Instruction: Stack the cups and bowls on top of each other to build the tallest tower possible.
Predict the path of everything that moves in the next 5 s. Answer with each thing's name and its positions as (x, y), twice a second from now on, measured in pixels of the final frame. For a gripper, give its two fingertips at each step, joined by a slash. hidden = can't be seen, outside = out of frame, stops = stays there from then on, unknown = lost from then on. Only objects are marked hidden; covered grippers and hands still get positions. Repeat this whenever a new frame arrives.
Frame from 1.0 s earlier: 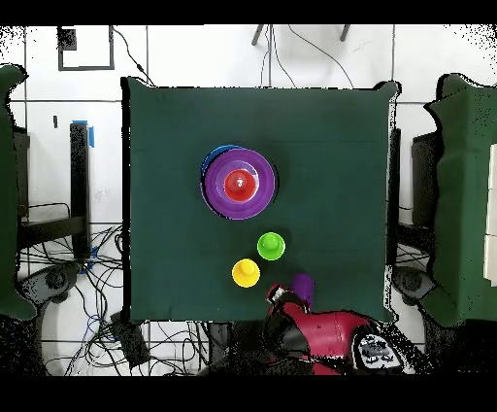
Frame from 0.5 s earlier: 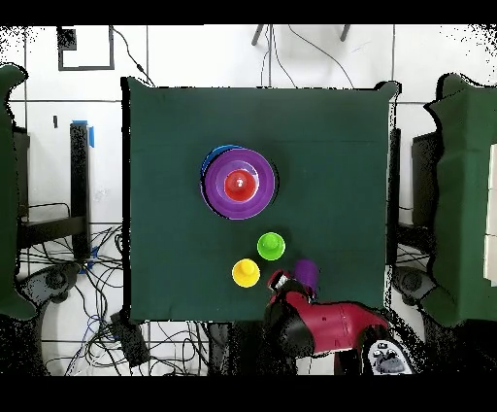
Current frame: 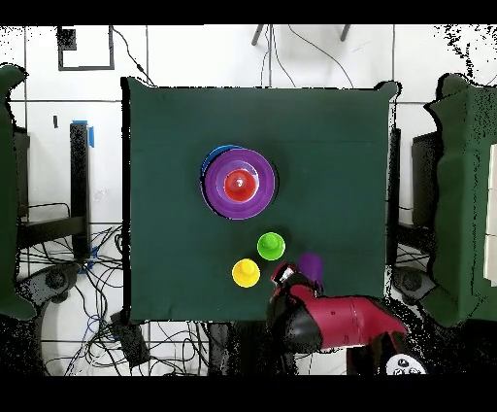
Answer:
purple cup: (310, 269) (308, 263) (299, 253) (290, 250) (277, 251) (262, 251) (244, 253) (226, 257) (211, 266) (205, 271) (228, 267)
gripper: (299, 266)/(299, 266) (296, 258)/(296, 258) (288, 249)/(288, 249) (276, 247)/(276, 247) (265, 248)/(265, 248) (249, 247)/(249, 247) (234, 251)/(234, 251) (212, 253)/(212, 253) (198, 261)/(198, 261) (192, 266)/(192, 266) (214, 263)/(214, 263)

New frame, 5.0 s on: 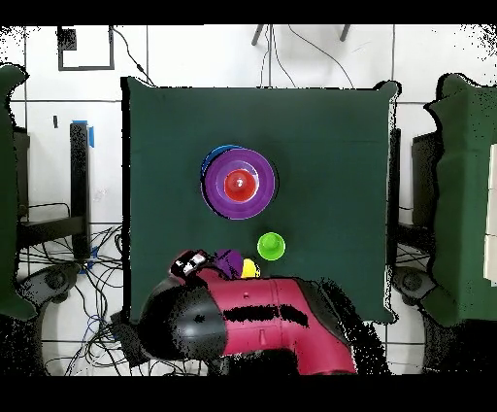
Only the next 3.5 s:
purple cup: (228, 267) (272, 266) (299, 265) (305, 259) (314, 244) (315, 232) (312, 227) (308, 223)
gripper: (214, 263)/(214, 263) (261, 262)/(261, 262) (287, 262)/(287, 262) (294, 257)/(294, 257) (303, 244)/(303, 244) (304, 233)/(304, 233) (300, 227)/(300, 227) (297, 223)/(297, 223)

